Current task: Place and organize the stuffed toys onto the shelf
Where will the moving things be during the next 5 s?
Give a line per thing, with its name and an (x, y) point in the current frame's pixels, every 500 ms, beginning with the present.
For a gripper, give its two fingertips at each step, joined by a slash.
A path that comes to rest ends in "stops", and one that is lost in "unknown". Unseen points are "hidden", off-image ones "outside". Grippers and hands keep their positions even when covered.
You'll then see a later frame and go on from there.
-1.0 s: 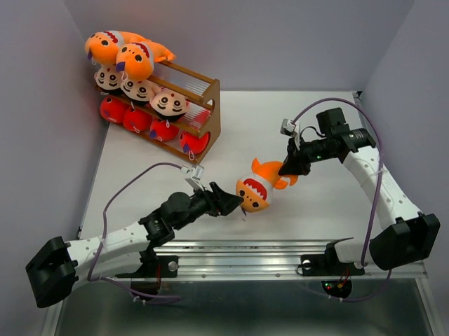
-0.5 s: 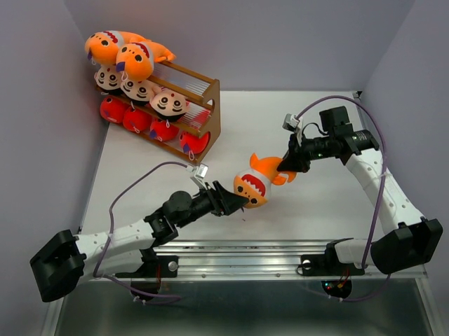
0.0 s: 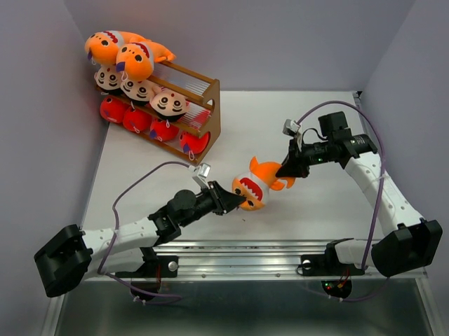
orange shark plush: (258, 183) (249, 171) (209, 118) (171, 64) (173, 68) (176, 71) stops
robot's left gripper: (243, 197)/(244, 197) (235, 187)/(235, 187) (198, 141)/(198, 141) (167, 85)/(167, 85) (170, 85)/(170, 85) (173, 84)/(173, 84) (171, 85)/(174, 83) (167, 87)/(175, 81) (167, 86)/(175, 80) (169, 83)/(172, 81) (168, 81)/(169, 80)
robot's right gripper: (275, 174)/(275, 173) (280, 177)/(292, 158) (293, 173)/(313, 161) (294, 177)/(313, 168) stops

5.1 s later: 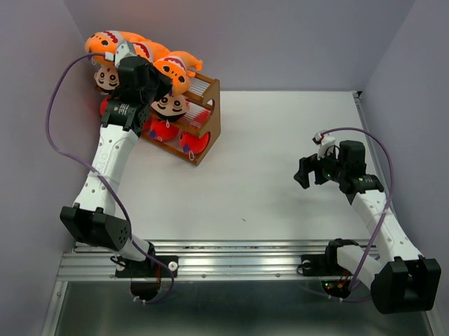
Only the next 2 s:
robot's left gripper: (167, 82)/(170, 79) (158, 83)/(171, 71) (138, 86)/(161, 73) (138, 142)/(163, 141) (145, 162)/(169, 162)
robot's right gripper: (294, 176)/(314, 167) (295, 176)/(315, 166) (296, 176)/(315, 166) (304, 167)/(328, 162) (319, 154)/(345, 153)

